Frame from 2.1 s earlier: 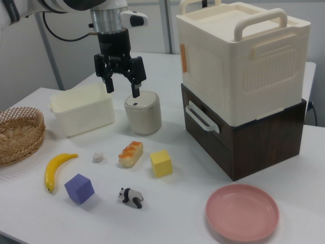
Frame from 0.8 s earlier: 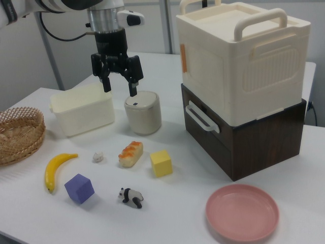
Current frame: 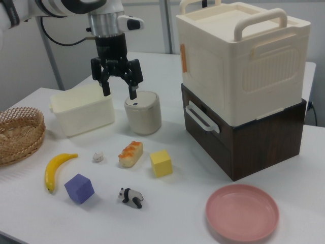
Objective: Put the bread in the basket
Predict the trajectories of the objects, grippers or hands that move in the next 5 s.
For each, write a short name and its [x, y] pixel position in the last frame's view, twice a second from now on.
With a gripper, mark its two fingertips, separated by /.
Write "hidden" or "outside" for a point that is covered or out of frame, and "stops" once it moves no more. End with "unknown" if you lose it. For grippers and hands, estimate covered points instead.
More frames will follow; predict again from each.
bread roll with orange topping: [131, 154] [131, 154] [131, 154] [131, 154] [131, 154] [130, 154] [130, 154] [130, 154] [129, 153] [127, 150] [115, 142]
gripper: [132, 98]/[108, 96] [132, 98]/[108, 95] [133, 98]/[109, 96] [128, 101]/[104, 99] [114, 105]/[90, 103] [104, 119]/[81, 116] [130, 132]/[109, 130] [142, 149]/[121, 147] [134, 154]/[116, 153] [134, 155]/[128, 155] [122, 140]/[119, 140]

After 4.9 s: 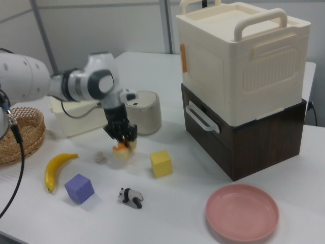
bread roll with orange topping: [124, 148] [82, 119] [41, 113] [35, 123] [56, 135] [71, 144] [71, 144] [71, 144] [70, 142] [70, 139] [69, 136]
gripper: [126, 148]/[123, 148] [91, 115]/[88, 115] [35, 112]/[32, 112] [25, 116]/[18, 116] [21, 113]/[4, 113] [44, 111]/[26, 111] [81, 118]/[59, 124] [80, 136]/[59, 143] [76, 144]/[57, 151] [72, 148]/[67, 150] [74, 140]/[69, 142]

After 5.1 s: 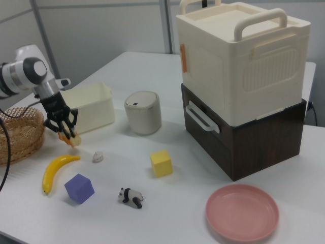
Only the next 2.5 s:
bread roll with orange topping: [69, 135] [50, 111] [33, 119] [19, 125] [21, 127] [22, 129]
gripper: [73, 137]/[69, 139] [53, 110]/[48, 112] [10, 112]/[4, 115] [20, 104]/outside [54, 88]/[34, 90] [88, 86]/[67, 84]

